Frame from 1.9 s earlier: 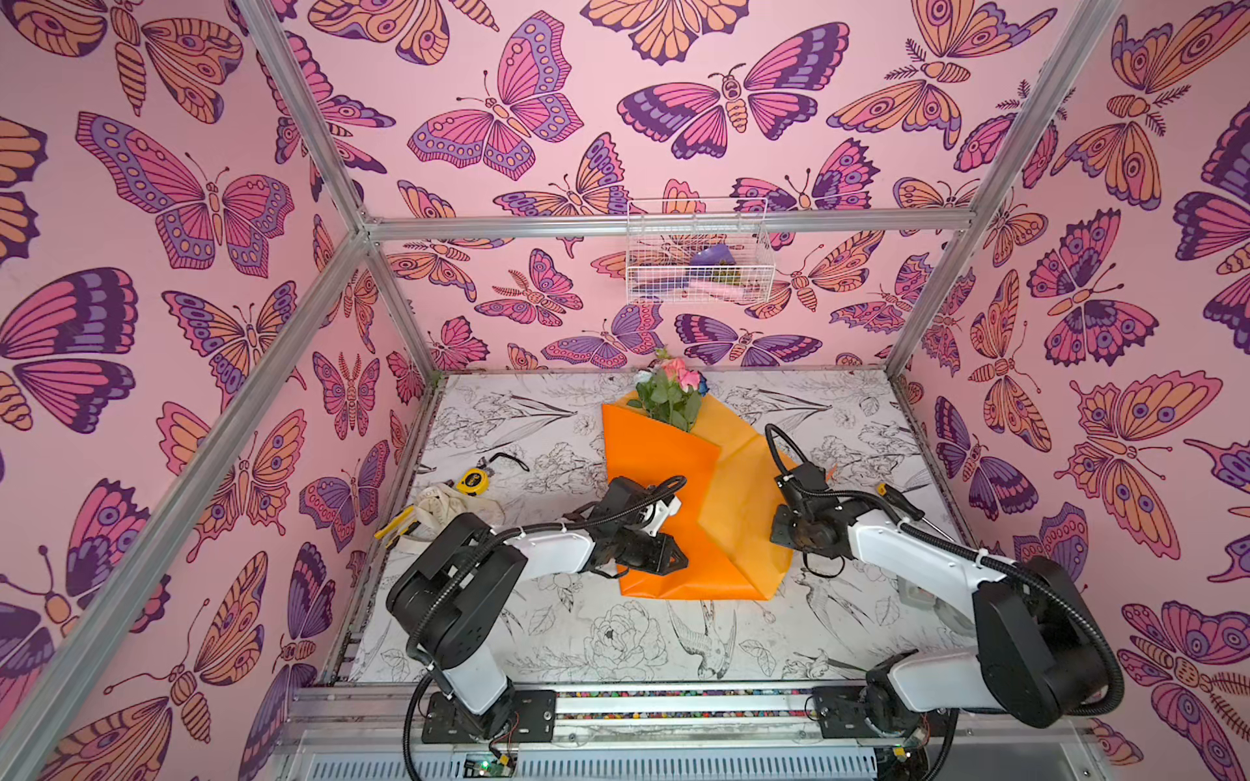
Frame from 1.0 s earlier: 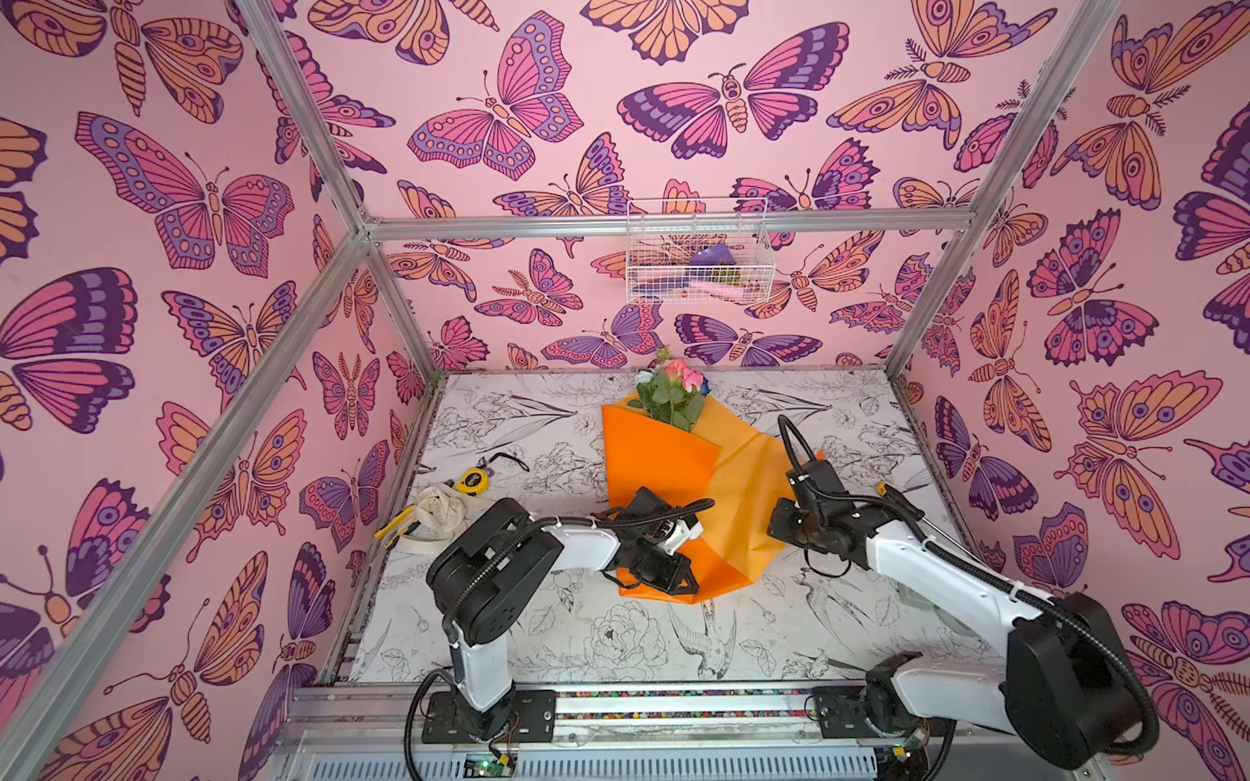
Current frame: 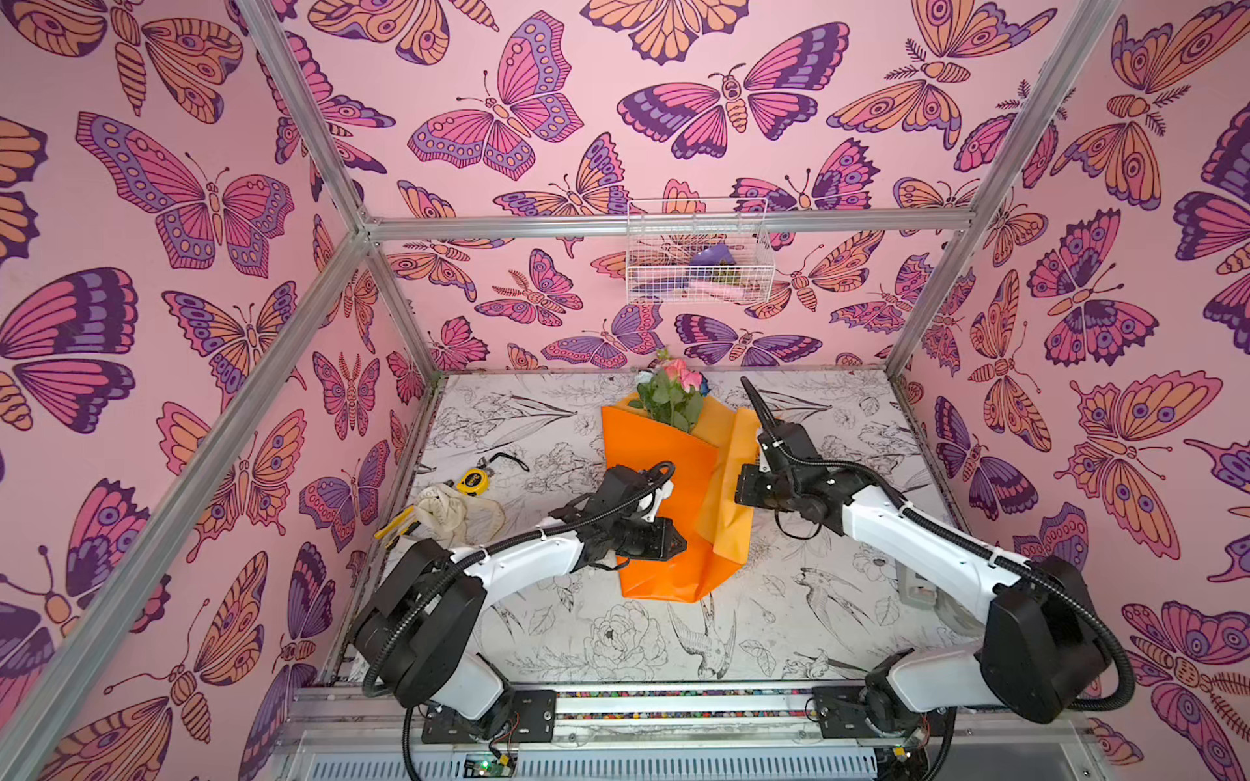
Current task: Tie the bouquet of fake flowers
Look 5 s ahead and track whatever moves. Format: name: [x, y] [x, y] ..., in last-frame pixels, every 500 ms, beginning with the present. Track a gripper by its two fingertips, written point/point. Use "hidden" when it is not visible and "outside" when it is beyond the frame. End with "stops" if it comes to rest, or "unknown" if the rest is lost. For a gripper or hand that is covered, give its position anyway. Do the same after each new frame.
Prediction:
robot's left gripper: [682, 546]/[687, 547] [674, 561]/[676, 561] [672, 564]/[675, 563] [627, 551]/[632, 548] [615, 555]/[620, 552] [619, 537]/[645, 530] [642, 542]/[662, 541] [642, 545]/[642, 545] [629, 554]/[629, 554] stops
robot's right gripper: [739, 486]/[740, 486] [705, 476]/[705, 476] [659, 487]/[660, 487] [654, 488]/[654, 488] [648, 487]/[650, 487] [646, 485]/[648, 485] [645, 484]/[648, 484] [638, 478]/[652, 479] [658, 486]/[673, 487] [654, 480]/[678, 481] [670, 477]/[684, 477]

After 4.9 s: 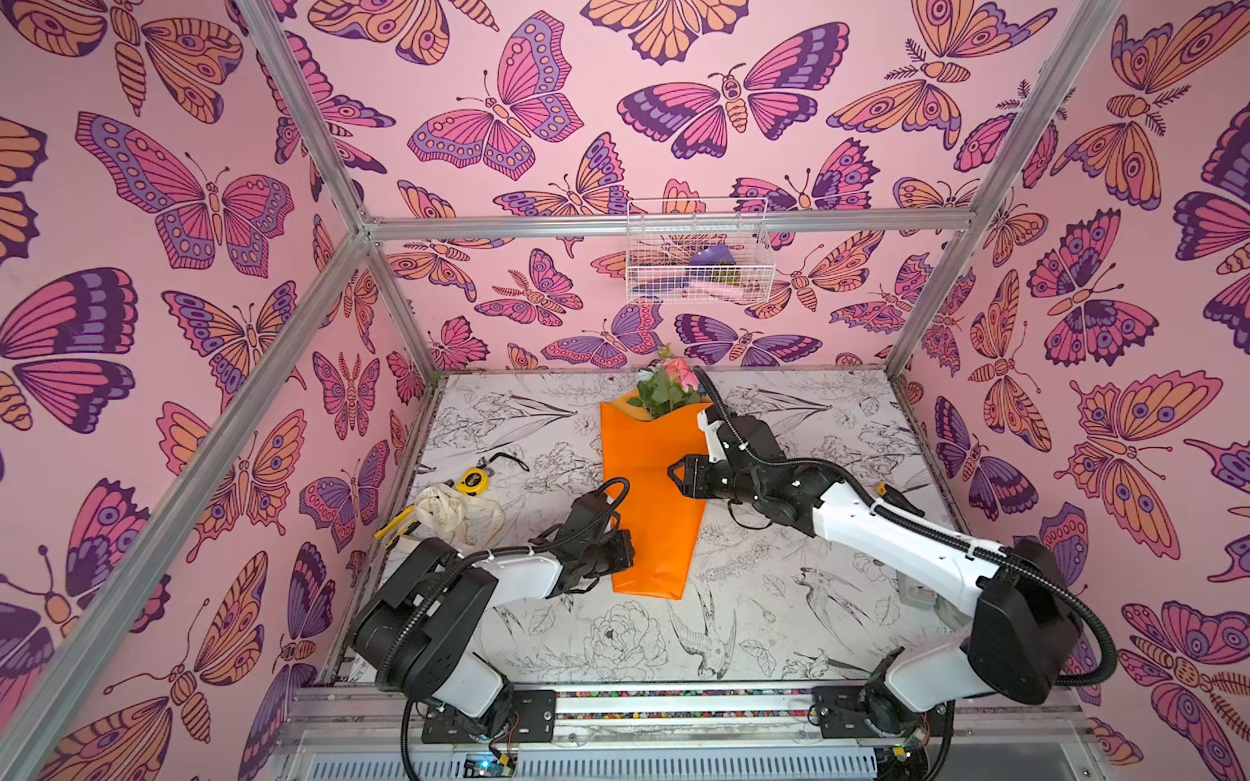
robot's right gripper: [668, 471]/[687, 472] [662, 514]/[667, 514] [675, 519]/[677, 520] [689, 505]/[691, 506] [705, 484]/[706, 485] [720, 462]/[721, 463] [736, 435]/[736, 436] [736, 416]/[737, 417] [756, 426]/[760, 431] [712, 506]/[716, 509] [692, 544]/[694, 545]

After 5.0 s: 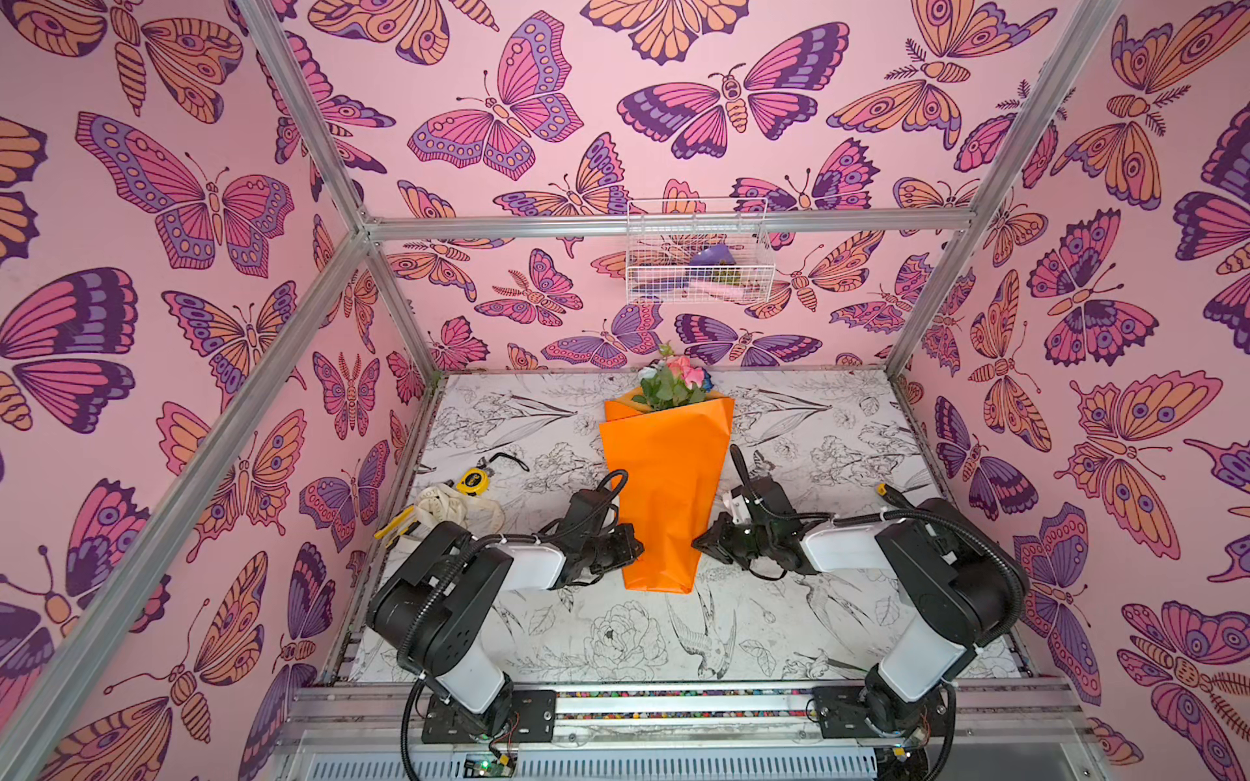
robot's left gripper: [642, 550]/[642, 550] [642, 550]/[642, 550] [643, 551]/[643, 550] [643, 550]/[644, 550] [644, 550]/[644, 550] [644, 550]/[644, 550] [645, 550]/[645, 550] [645, 551]/[645, 550] [645, 551]/[645, 551] [642, 552]/[648, 549] [617, 560]/[641, 548]
robot's right gripper: [692, 545]/[694, 546] [702, 521]/[710, 525] [663, 535]/[673, 539] [661, 537]/[668, 541] [687, 536]/[692, 540] [706, 525]/[710, 529] [738, 491]/[742, 495] [707, 493]/[711, 496] [715, 484]/[719, 487] [736, 471]/[743, 477] [737, 488]/[754, 500]

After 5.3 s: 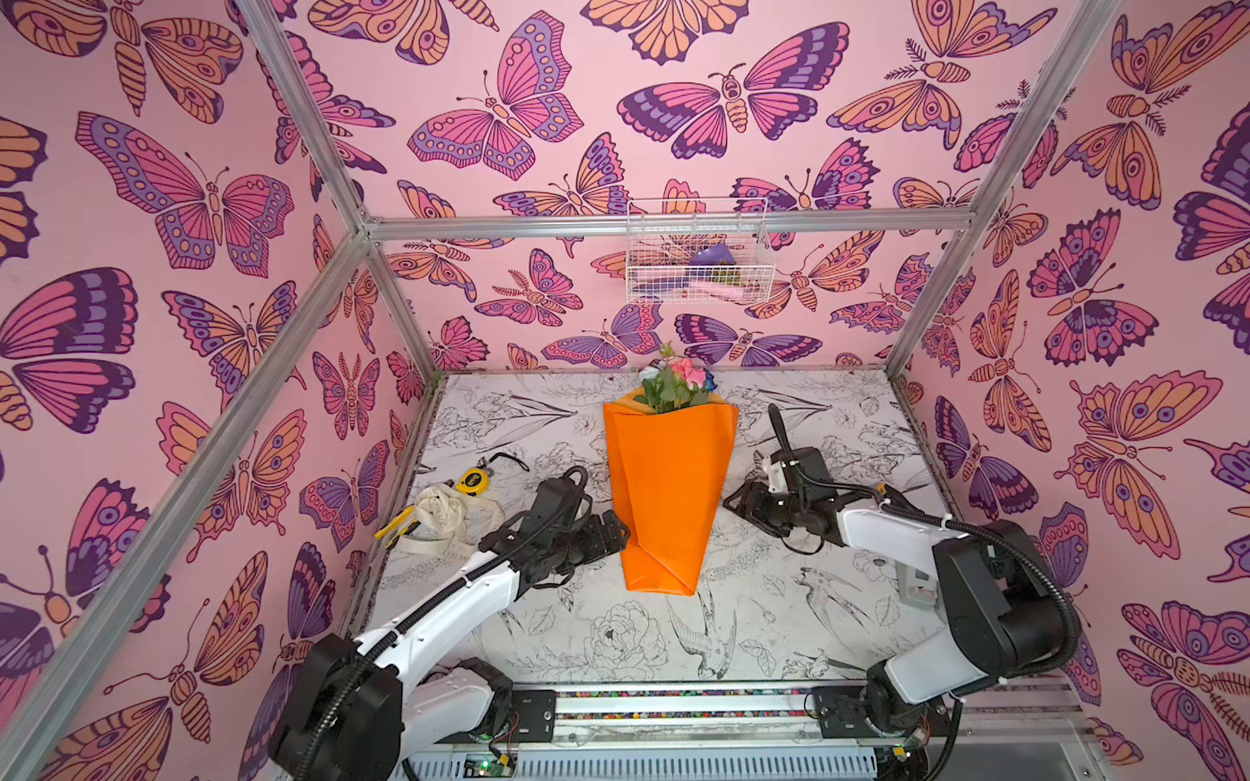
fake flower bouquet in orange paper: [668, 476] [666, 474] [664, 472] [673, 470] [729, 469] [775, 470] [797, 473] stops
cream ribbon: [447, 517] [447, 517] [447, 517] [447, 517] [447, 517] [447, 517] [447, 517] [455, 518] [474, 520] [492, 521] [635, 510]
robot's left gripper: [590, 549]/[627, 532] [598, 518]/[638, 504] [617, 521]/[630, 516] [626, 516]/[629, 515] [605, 509]/[629, 497] [552, 498]/[588, 477] [479, 515]/[516, 483] [494, 522]/[524, 499] [489, 512]/[518, 492] [525, 504]/[525, 504] [679, 500]/[680, 500]
robot's right gripper: [724, 504]/[744, 516] [698, 515]/[720, 524] [682, 499]/[702, 508] [673, 485]/[682, 490] [727, 490]/[728, 491] [795, 500]/[796, 501] [808, 493]/[831, 507] [846, 480]/[893, 505] [867, 473]/[918, 500] [864, 470]/[914, 497] [851, 469]/[893, 491]

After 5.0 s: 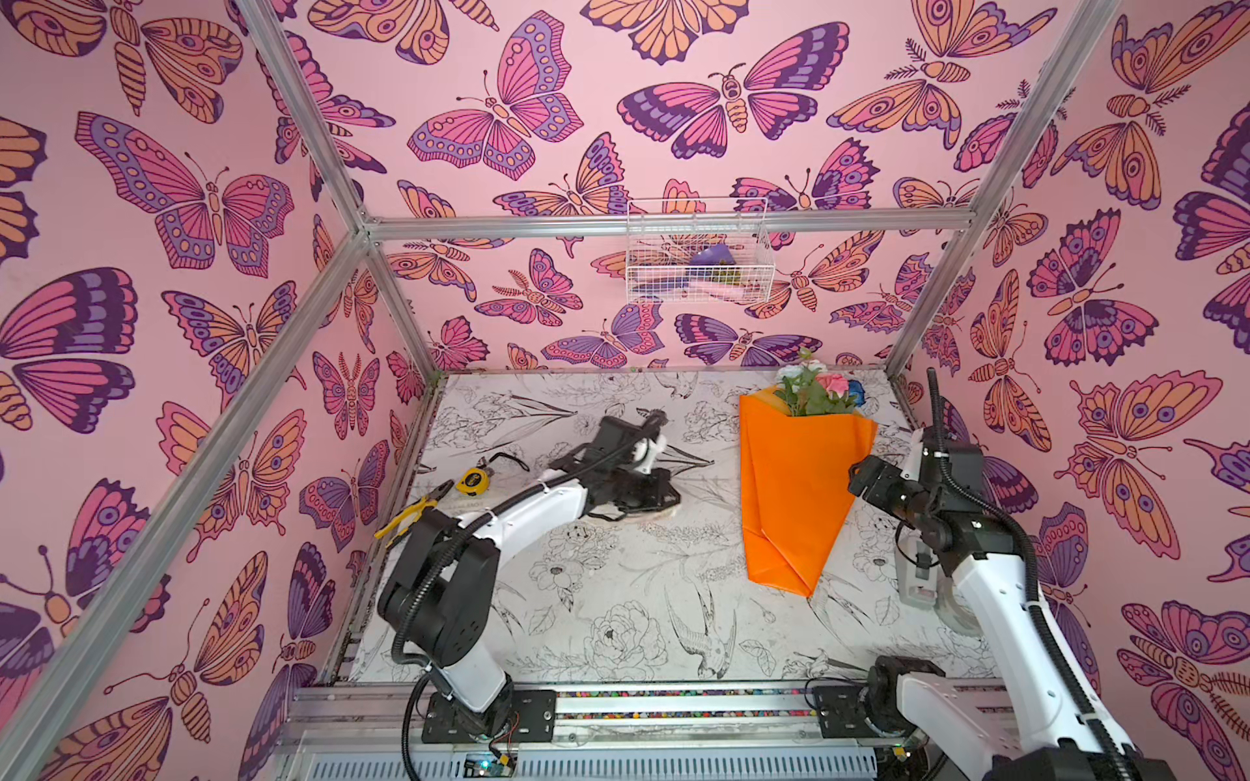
cream ribbon: [635, 510] [671, 549] [629, 519] [624, 519] [621, 519] [627, 520] [620, 516] [606, 513] [622, 524] [614, 531] [618, 534]
robot's left gripper: [680, 500]/[680, 500] [654, 520]/[685, 520] [522, 498]/[551, 478] [525, 511]/[547, 489] [531, 509]/[547, 492] [536, 508]/[538, 505] [490, 489]/[490, 488] [362, 426]/[362, 425] [396, 466]/[396, 466] [415, 479]/[417, 476] [418, 485]/[445, 443]
robot's right gripper: [851, 469]/[893, 491] [790, 481]/[828, 487] [666, 493]/[698, 479] [614, 485]/[640, 465] [605, 474]/[630, 455] [632, 469]/[633, 469] [692, 438]/[693, 437] [843, 402]/[844, 402] [792, 436]/[793, 436] [721, 481]/[722, 481] [699, 440]/[700, 440]

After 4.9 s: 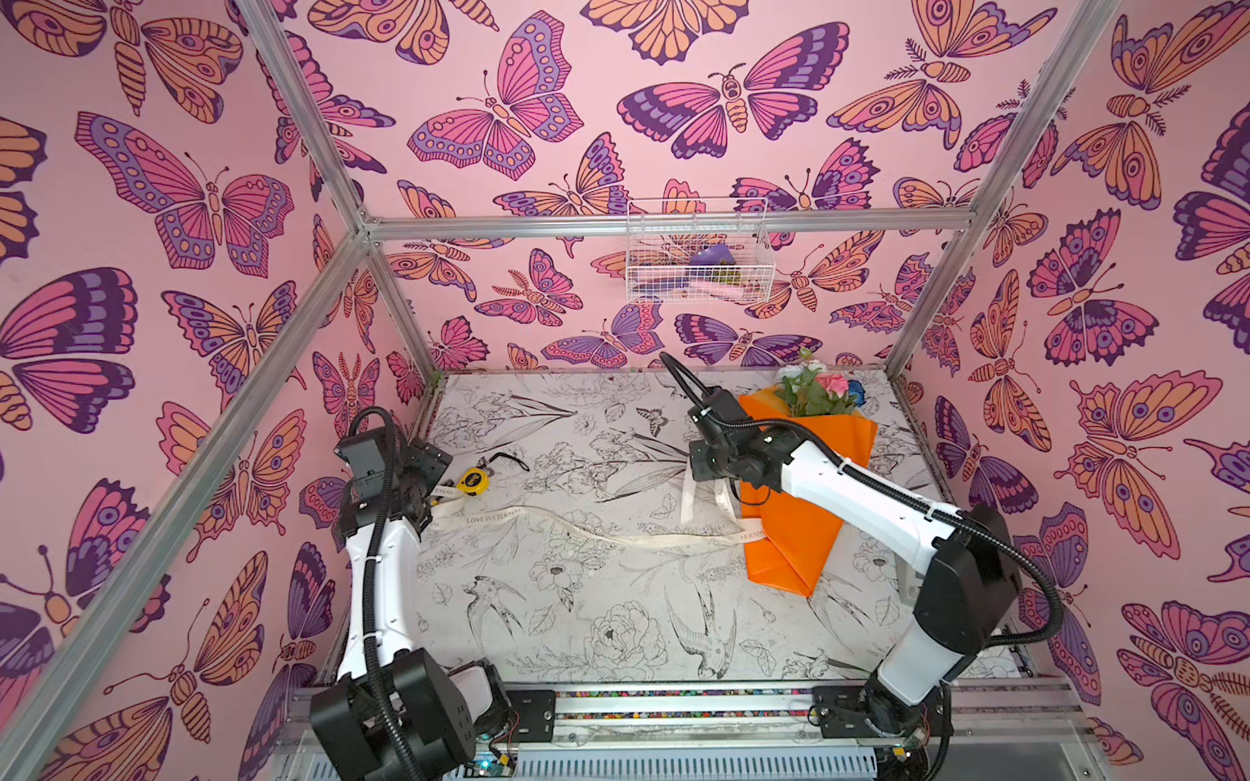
robot's left gripper: [414, 486]/[437, 450] [473, 461]/[505, 425] [591, 449]/[622, 428] [669, 441]/[700, 430] [726, 487]/[764, 488] [734, 503]/[764, 507] [742, 509]/[754, 510] stops
robot's right gripper: [704, 457]/[705, 457] [701, 437]/[702, 438] [709, 471]/[739, 473] [783, 453]/[833, 468] [835, 493]/[881, 520] [815, 487]/[856, 513] [802, 490]/[841, 515] [810, 493]/[853, 515] [797, 485]/[836, 509] [757, 479]/[797, 492] [779, 487]/[784, 488]

